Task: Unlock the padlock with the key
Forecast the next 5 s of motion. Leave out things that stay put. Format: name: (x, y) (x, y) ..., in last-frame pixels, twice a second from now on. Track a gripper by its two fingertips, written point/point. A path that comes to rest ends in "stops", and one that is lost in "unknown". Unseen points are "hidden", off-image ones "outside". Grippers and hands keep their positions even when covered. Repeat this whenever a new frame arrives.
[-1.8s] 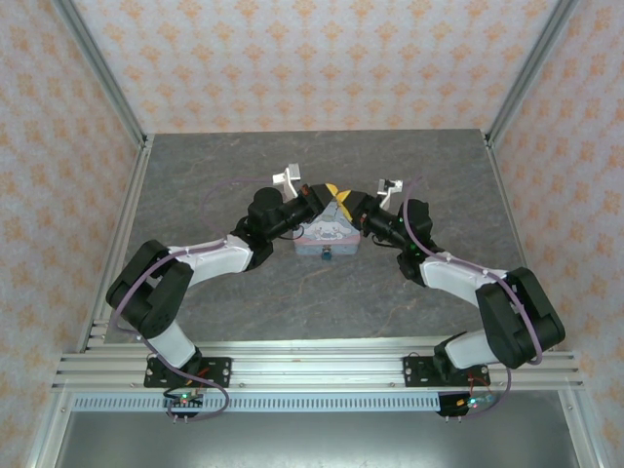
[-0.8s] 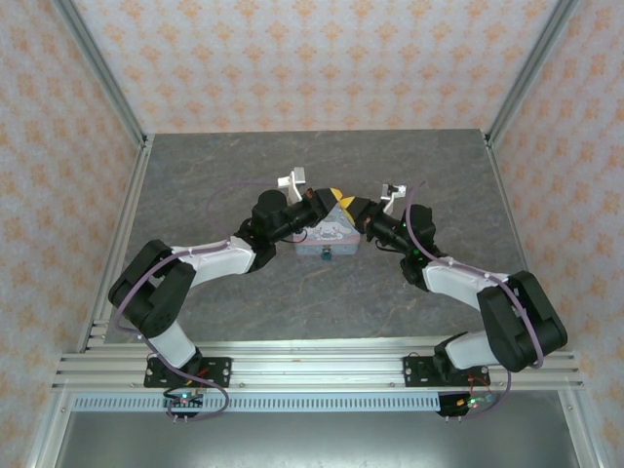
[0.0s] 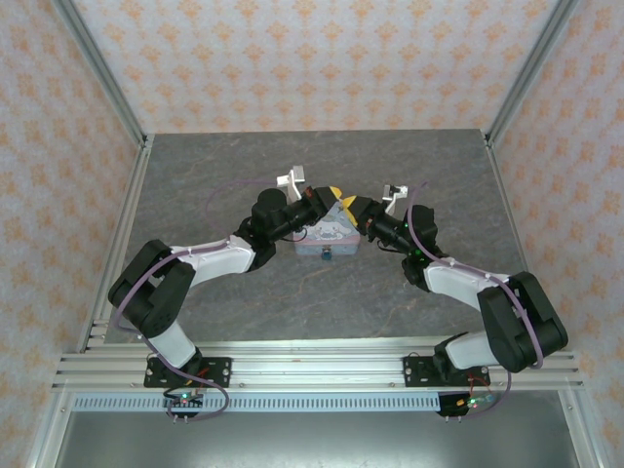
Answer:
light blue cartoon tin box: (327, 229) (327, 229) (327, 229) (326, 229) (326, 228) (327, 226) (332, 219) (335, 215) (335, 215) (336, 212) (337, 207)
small teal padlock: (327, 254) (327, 254) (327, 254) (327, 254) (327, 254) (327, 251) (331, 243) (334, 239) (333, 238) (332, 235) (332, 230)
small silver key: (341, 201) (342, 204) (344, 207) (344, 214) (343, 223) (343, 222) (342, 219) (351, 199) (354, 190) (347, 195) (344, 195)
robot's left gripper: (339, 192)/(339, 192) (340, 192)/(340, 192) (336, 195)/(340, 191) (299, 227)/(323, 218) (306, 265)/(323, 264) (310, 257)/(326, 258) (323, 246)/(336, 247) (333, 244)/(344, 245) (329, 242)/(343, 243) (322, 239)/(338, 241) (337, 233)/(350, 231)
robot's right gripper: (344, 201)/(344, 205) (343, 201)/(344, 202) (345, 203)/(345, 203) (351, 218)/(351, 218) (351, 227)/(351, 227) (347, 223)/(347, 223) (347, 221)/(347, 222) (354, 216)/(354, 216) (357, 185)/(357, 185) (350, 197)/(350, 197) (348, 197)/(348, 197)

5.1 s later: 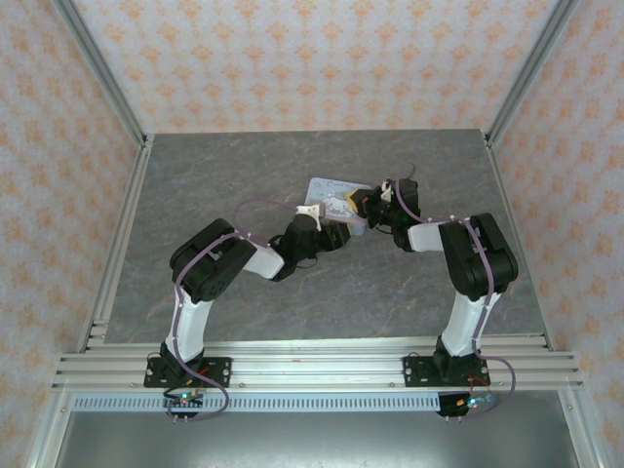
light blue cartoon tin box: (337, 206) (337, 206) (336, 205) (336, 205) (335, 205) (335, 205) (328, 207) (322, 211) (323, 215) (326, 213) (327, 211)
small teal padlock: (332, 228) (332, 228) (332, 228) (332, 228) (332, 228) (335, 228) (327, 230) (320, 232) (323, 234) (328, 230) (330, 227)
small silver key: (343, 194) (344, 195) (343, 193) (343, 193) (342, 192) (342, 192) (342, 197) (338, 235) (340, 258) (344, 253) (346, 244)
robot's left gripper: (336, 231)/(349, 229) (339, 235)/(350, 231) (337, 234)/(346, 229) (335, 233)/(341, 228) (335, 234)/(340, 230) (336, 233)/(340, 231) (333, 234)/(333, 234) (321, 237)/(321, 237) (326, 242)/(327, 242) (329, 237)/(329, 237) (331, 232)/(331, 232)
robot's right gripper: (348, 197)/(348, 197) (348, 197)/(348, 197) (347, 196)/(347, 196) (347, 196)/(347, 196) (346, 195)/(346, 195) (346, 195)/(346, 195) (347, 198)/(347, 198) (339, 237)/(339, 237) (346, 264)/(346, 264) (349, 256)/(349, 256) (353, 247)/(353, 247)

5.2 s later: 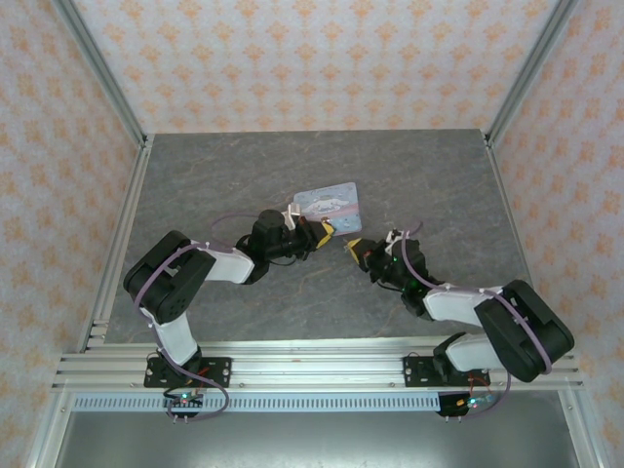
light blue cartoon tin box: (327, 211) (327, 211) (327, 211) (327, 210) (325, 209) (324, 208) (321, 205) (322, 210) (322, 219) stops
small teal padlock: (330, 227) (330, 227) (330, 227) (329, 226) (328, 225) (328, 223) (326, 221) (325, 227) (325, 236) stops
small silver key: (346, 242) (343, 240) (340, 238) (337, 236) (336, 234) (334, 232) (332, 229) (331, 235) (332, 247) (335, 253) (334, 254)
robot's left gripper: (331, 232)/(331, 232) (331, 232)/(331, 232) (332, 232)/(332, 232) (332, 232)/(332, 232) (330, 230)/(330, 230) (330, 229)/(330, 229) (328, 226)/(328, 226) (329, 231)/(329, 231) (326, 244)/(326, 244) stops
robot's right gripper: (351, 245)/(351, 245) (345, 239)/(345, 240) (343, 238)/(343, 238) (342, 237)/(342, 237) (340, 235)/(340, 235) (339, 233)/(339, 233) (336, 228)/(337, 228) (339, 235)/(339, 235) (337, 248)/(337, 248) (343, 259)/(343, 259) (339, 258)/(339, 258)

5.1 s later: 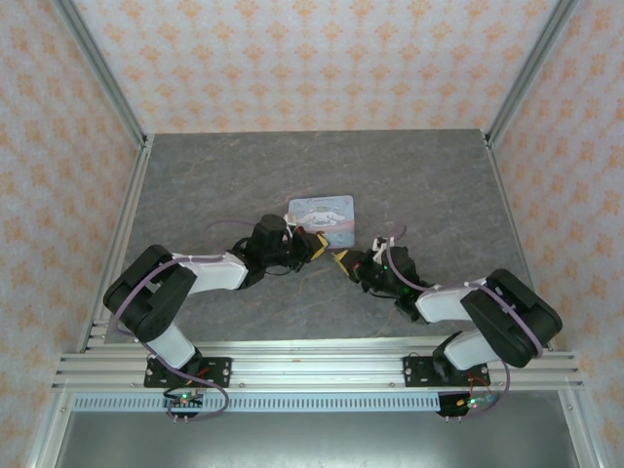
light blue cartoon tin box: (321, 222) (322, 222) (321, 222) (320, 221) (320, 218) (320, 217) (317, 216) (313, 221) stops
small teal padlock: (324, 240) (325, 239) (324, 239) (323, 237) (323, 233) (323, 231) (321, 229) (319, 226) (317, 227) (316, 231) (315, 238)
small silver key: (333, 254) (331, 250) (330, 248) (330, 247) (330, 243) (330, 240) (329, 237) (327, 229) (330, 228) (335, 234) (341, 238)
robot's left gripper: (325, 246)/(325, 245) (326, 245)/(326, 245) (326, 245)/(326, 245) (324, 244)/(324, 244) (325, 239)/(325, 239) (325, 237)/(325, 237) (323, 235)/(323, 235) (320, 228)/(320, 228) (323, 235)/(323, 235) (319, 235)/(319, 235) (317, 248)/(317, 248)
robot's right gripper: (338, 257)/(338, 257) (336, 252)/(336, 252) (336, 250)/(336, 250) (334, 249)/(334, 249) (335, 244)/(335, 244) (336, 241)/(336, 241) (333, 239)/(333, 239) (331, 230)/(331, 230) (325, 217)/(325, 217) (336, 229)/(336, 229) (346, 238)/(346, 238)

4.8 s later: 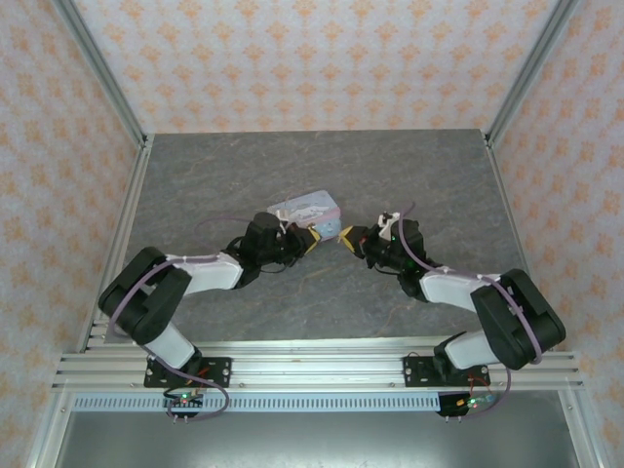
small teal padlock: (316, 233) (313, 245) (312, 247) hidden hidden hidden hidden hidden (312, 247) stops
robot's left gripper: (317, 239)/(317, 239) (313, 251)/(321, 247) (304, 248)/(319, 236) (326, 241)/(332, 232) (332, 242)/(337, 234) (338, 239)/(341, 233) (340, 235)/(342, 232) (341, 232)/(341, 232) (331, 229)/(331, 229) (335, 228)/(335, 228) (337, 227)/(337, 227)
robot's right gripper: (343, 233)/(343, 233) (351, 236)/(351, 236) (353, 240)/(353, 240) (350, 235)/(350, 235) (348, 233)/(348, 233) (347, 231)/(347, 231) (347, 231)/(347, 231) (348, 228)/(348, 232) (372, 210)/(376, 224) (343, 210)/(346, 217) (337, 216)/(340, 221)

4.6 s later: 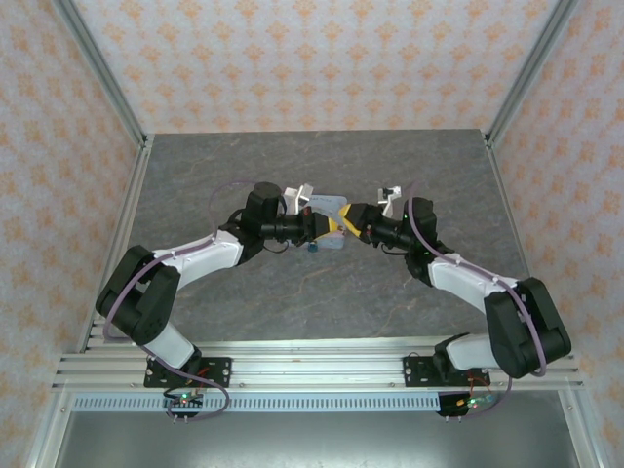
light blue cartoon tin box: (315, 221) (315, 221) (315, 221) (315, 221) (314, 221) (314, 220) (309, 219) (309, 216) (309, 212) stops
small teal padlock: (312, 247) (312, 247) (312, 247) (312, 247) (313, 246) (313, 246) (312, 243) (313, 240) (311, 236) stops
small silver key: (340, 228) (340, 227) (339, 227) (338, 227) (338, 229) (337, 231) (336, 225) (335, 209) stops
robot's left gripper: (336, 228)/(336, 228) (336, 227)/(336, 227) (336, 227)/(336, 227) (336, 227)/(336, 227) (304, 233)/(318, 224) (294, 254)/(312, 251) (299, 251)/(315, 251) (302, 245)/(317, 246) (304, 242)/(320, 242) (314, 236)/(329, 235) (316, 234)/(327, 230)
robot's right gripper: (341, 212)/(344, 218) (338, 219)/(340, 223) (339, 226)/(340, 228) (341, 228)/(341, 228) (349, 230)/(349, 230) (342, 234)/(342, 234) (340, 226)/(340, 226) (341, 209)/(341, 209) stops

